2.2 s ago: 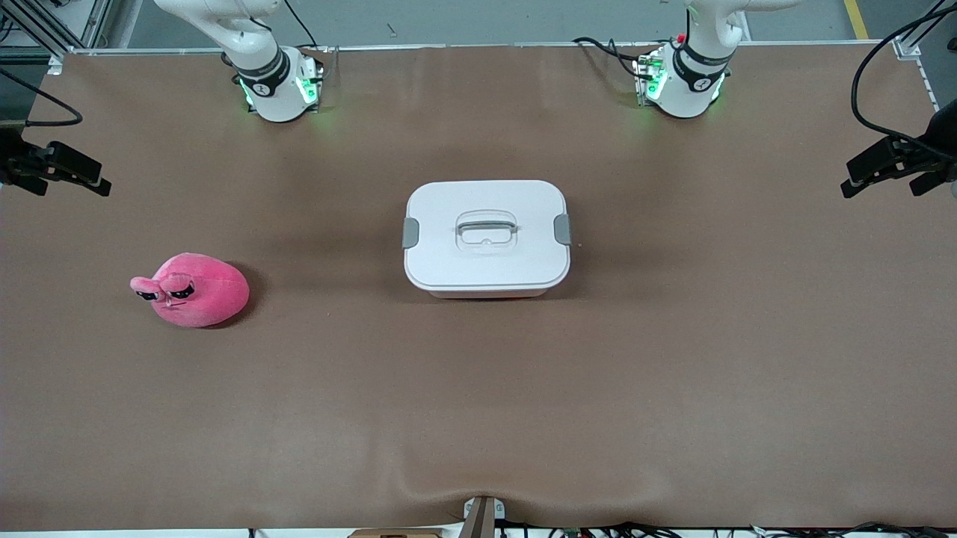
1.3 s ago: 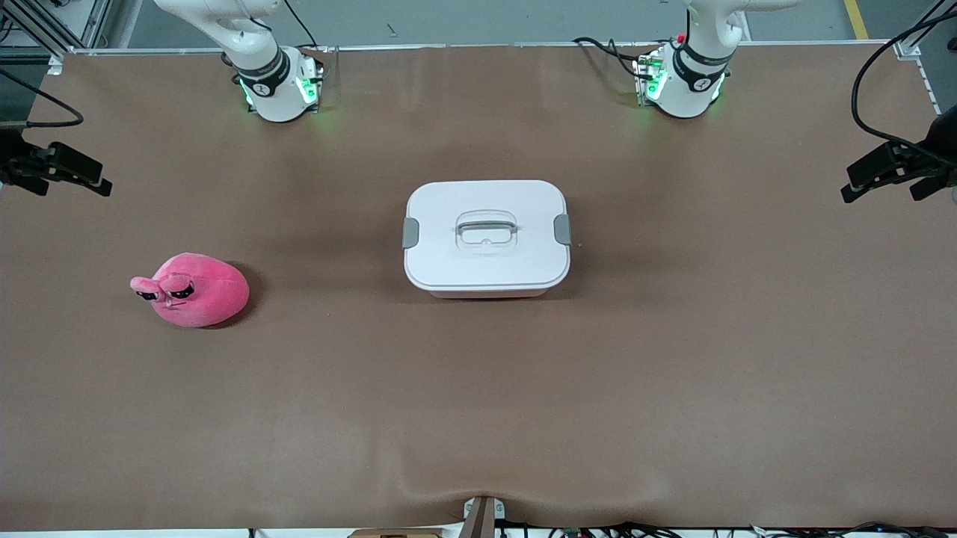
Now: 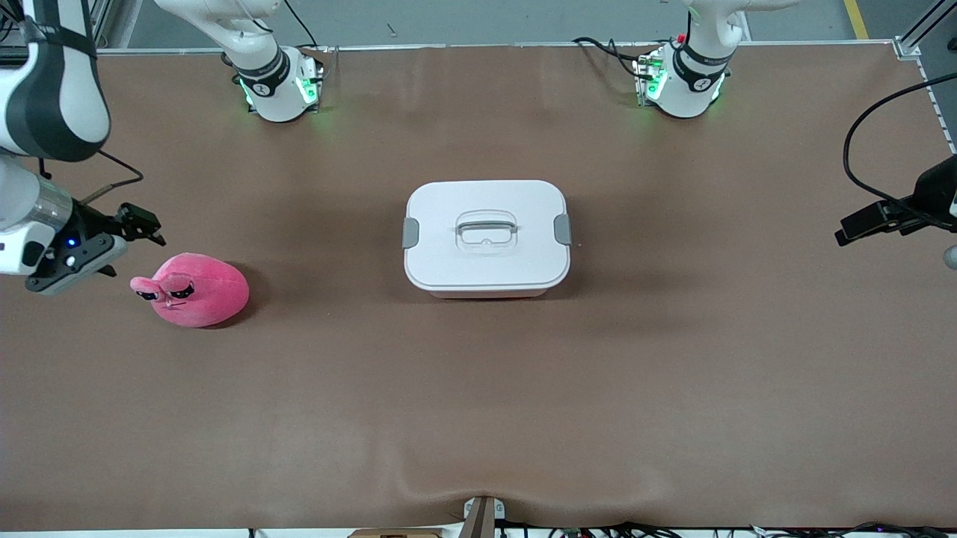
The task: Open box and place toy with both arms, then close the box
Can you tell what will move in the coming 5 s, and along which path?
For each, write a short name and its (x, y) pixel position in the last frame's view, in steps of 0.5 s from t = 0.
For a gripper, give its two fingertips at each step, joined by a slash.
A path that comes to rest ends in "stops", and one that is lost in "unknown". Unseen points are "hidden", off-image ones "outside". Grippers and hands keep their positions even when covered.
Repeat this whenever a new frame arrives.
pink plush toy: (193, 290) (193, 290) (193, 290) (194, 290) (196, 289) (198, 295) (191, 308) (176, 312) (186, 306) (197, 300) (205, 298)
robot's left gripper: (842, 240)/(899, 230) (797, 257)/(848, 238) (740, 262)/(783, 232) (684, 271)/(720, 235) (630, 269)/(654, 226) (581, 263)/(595, 217) (542, 257)/(548, 211) (520, 252)/(521, 207) (496, 248)/(495, 206) (490, 240)/(489, 201) (483, 235)/(483, 212)
robot's right gripper: (114, 271)/(160, 243) (157, 291)/(197, 264) (155, 291)/(195, 264) (161, 292)/(199, 266) (177, 286)/(191, 276) (181, 285)/(187, 281) (162, 299)/(166, 293) (150, 300)/(153, 294) (173, 285)/(175, 278) (180, 274)/(181, 267) (193, 272)/(194, 265)

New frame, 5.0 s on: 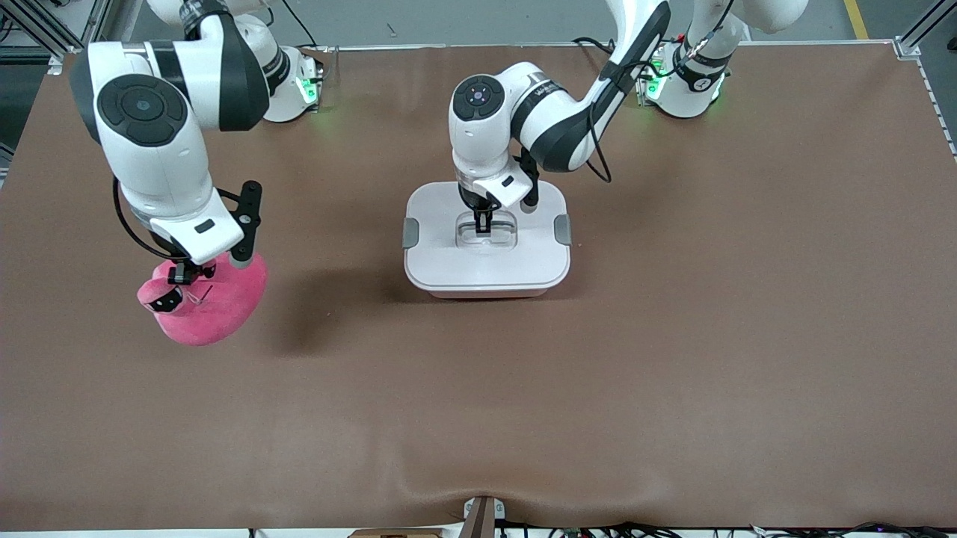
pink plush toy: (205, 297) (205, 299) (228, 288) (250, 274) (271, 259) (312, 246) (363, 233) (380, 233) (396, 233) (425, 232) (493, 242)
white box lid with grey handle: (486, 235) (486, 234) (489, 227) (502, 229) (546, 242) (605, 245) (656, 249) (693, 254) (731, 260) stops
robot's left gripper: (483, 234)/(483, 212) (484, 227)/(484, 224) (484, 222)/(484, 219) (492, 217)/(491, 214) (542, 232)/(542, 229) (597, 230)/(596, 227) (669, 242)/(668, 238) (706, 248)/(705, 245) (735, 252)/(734, 249) stops
robot's right gripper: (193, 272)/(195, 265) (195, 271)/(196, 264) (212, 267)/(213, 260) (246, 246)/(246, 239) (263, 229)/(263, 222) (319, 210)/(317, 204) (364, 198)/(360, 193) (389, 206)/(384, 201) (413, 198)/(408, 193) (430, 190)/(414, 173) (415, 199)/(387, 159)

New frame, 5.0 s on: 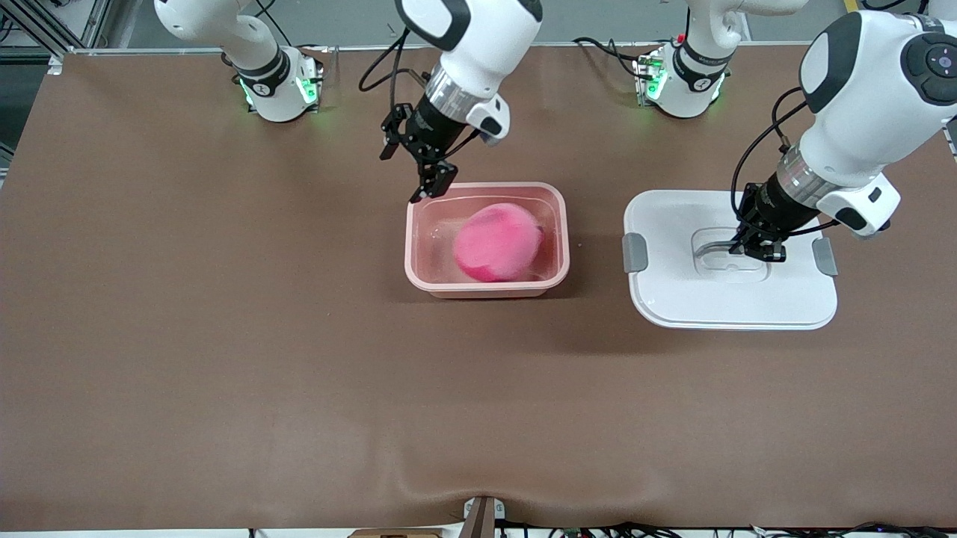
pink plush toy: (496, 242) (489, 240) (483, 238) (477, 236) (477, 236) (477, 236) (477, 236) hidden hidden hidden hidden
white box lid with grey handle: (730, 259) (728, 259) (726, 259) (722, 258) (696, 253) (644, 250) (581, 248) (534, 247) (512, 244) (499, 241) (493, 239)
robot's left gripper: (735, 252)/(734, 248) (732, 251)/(731, 247) (731, 251)/(730, 247) (728, 250)/(727, 247) (700, 246)/(699, 242) (650, 245)/(650, 242) (582, 241)/(581, 237) (528, 238)/(527, 235) (504, 234)/(503, 231) (496, 230)/(496, 227) (491, 230)/(490, 227)
robot's right gripper: (413, 200)/(385, 160) (358, 224)/(346, 177) (305, 247)/(304, 197) (254, 255)/(272, 205) (203, 264)/(235, 216) (122, 270)/(165, 227) (51, 264)/(101, 228) (26, 234)/(85, 209) (55, 197)/(116, 187) stops

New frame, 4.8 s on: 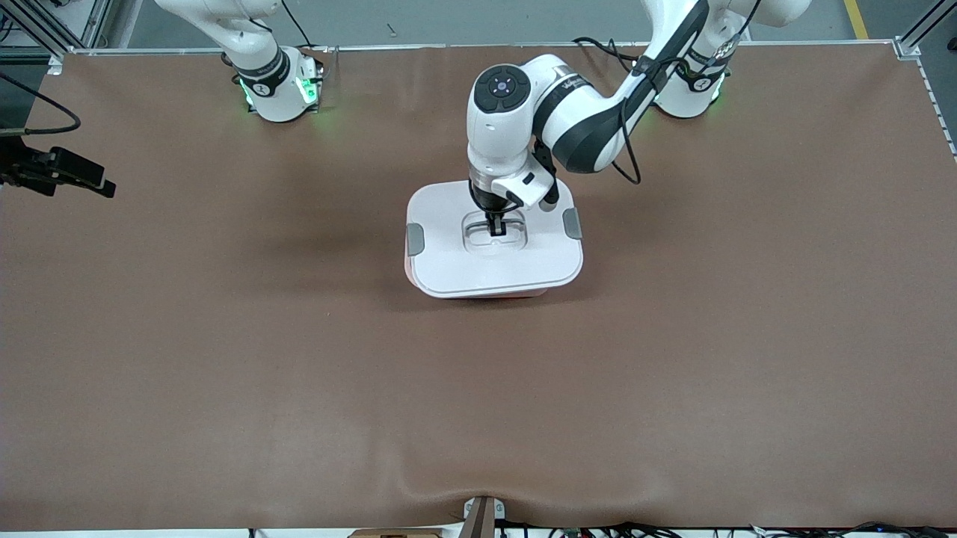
robot's left gripper: (492, 229)/(491, 226) (488, 230)/(487, 227) (482, 227)/(482, 224) (482, 227)/(482, 224) (484, 227)/(484, 224) (484, 227)/(484, 225) (483, 228)/(484, 225) (483, 227)/(484, 224) (485, 233)/(485, 216) (481, 234)/(482, 197) (488, 222)/(489, 182)

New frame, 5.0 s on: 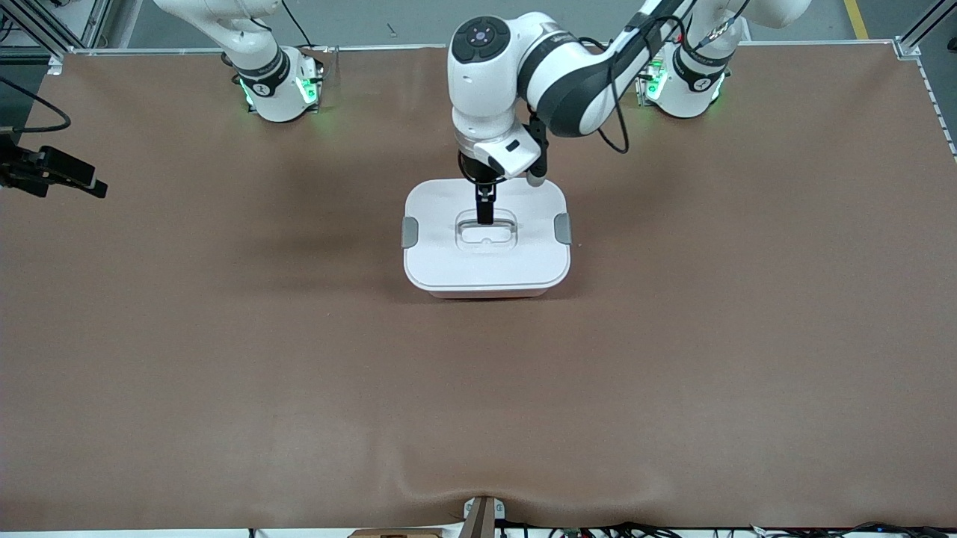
robot's left gripper: (486, 223)/(487, 183) (532, 232)/(535, 187) (581, 222)/(589, 174) (621, 225)/(629, 176) (671, 230)/(695, 183) (722, 241)/(763, 204) (771, 246)/(823, 220) (780, 239)/(837, 220) (805, 228)/(866, 214) (839, 195)/(905, 192) (829, 174)/(895, 172)

